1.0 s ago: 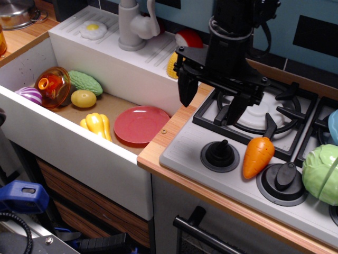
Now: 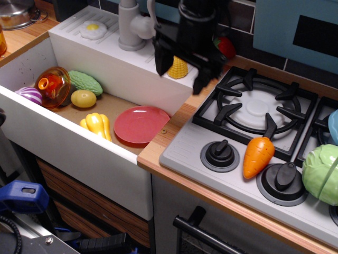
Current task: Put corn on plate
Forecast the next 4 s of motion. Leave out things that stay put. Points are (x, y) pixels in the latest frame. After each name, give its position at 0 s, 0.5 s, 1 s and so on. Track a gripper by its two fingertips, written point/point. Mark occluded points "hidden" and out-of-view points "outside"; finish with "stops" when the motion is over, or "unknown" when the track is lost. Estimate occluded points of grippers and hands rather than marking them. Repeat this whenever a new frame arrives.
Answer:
yellow toy corn: (176, 66) (174, 64) (169, 61) (165, 58) (166, 58) (168, 58) (160, 67) (151, 92) (149, 117)
black robot gripper: (161, 75)/(196, 94) (154, 57)/(184, 75) (152, 52)/(180, 68) (151, 50)/(177, 64) (151, 57)/(176, 72) (156, 51)/(177, 63) (150, 62)/(167, 72) (140, 87)/(158, 97) (138, 114)/(155, 123)

